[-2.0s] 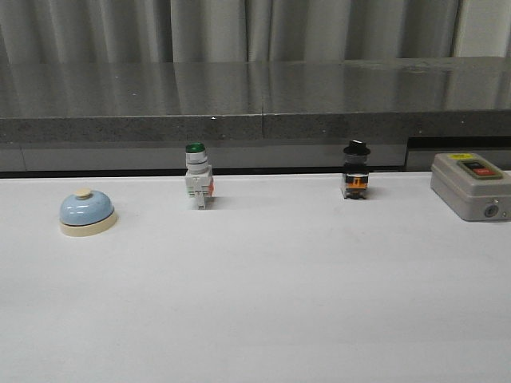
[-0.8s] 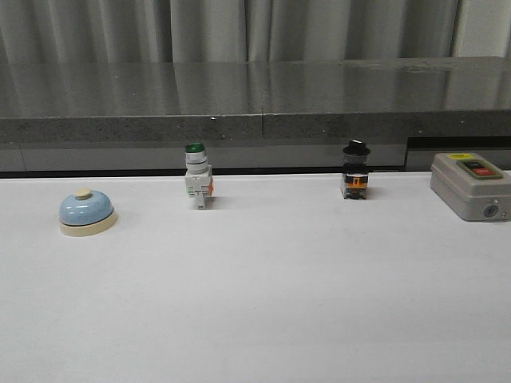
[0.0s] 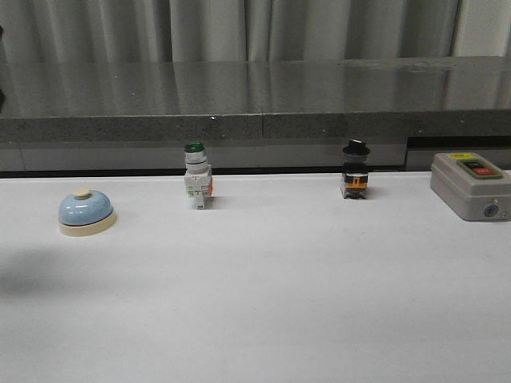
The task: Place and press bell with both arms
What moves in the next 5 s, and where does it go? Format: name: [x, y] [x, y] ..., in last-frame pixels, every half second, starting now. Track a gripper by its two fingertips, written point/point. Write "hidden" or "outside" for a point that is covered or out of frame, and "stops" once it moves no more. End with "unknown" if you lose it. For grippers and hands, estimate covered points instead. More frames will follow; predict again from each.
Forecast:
blue bell with cream base: [87, 213] [87, 213] [87, 213] [116, 213] [179, 214] [240, 250] [240, 257] stops
robot's left gripper: outside [55, 190]/[110, 188] [72, 222]/[121, 221] [81, 219]/[116, 218] [169, 215]/[203, 220] [229, 248]/[267, 260] [237, 219]/[272, 228] [161, 87]/[161, 87] outside outside outside

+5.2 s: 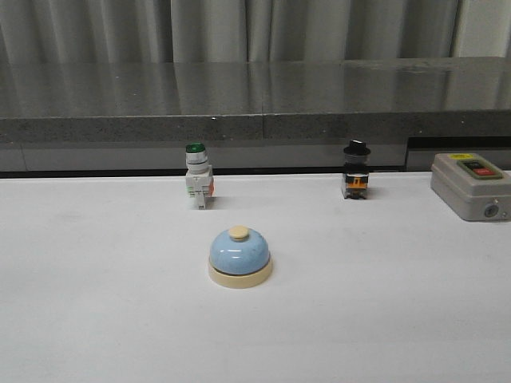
robot's right gripper: outside outside outside outside outside [382, 114]/[382, 114] [238, 200]/[238, 200] [236, 244]/[236, 244] [329, 144]/[329, 144] outside outside

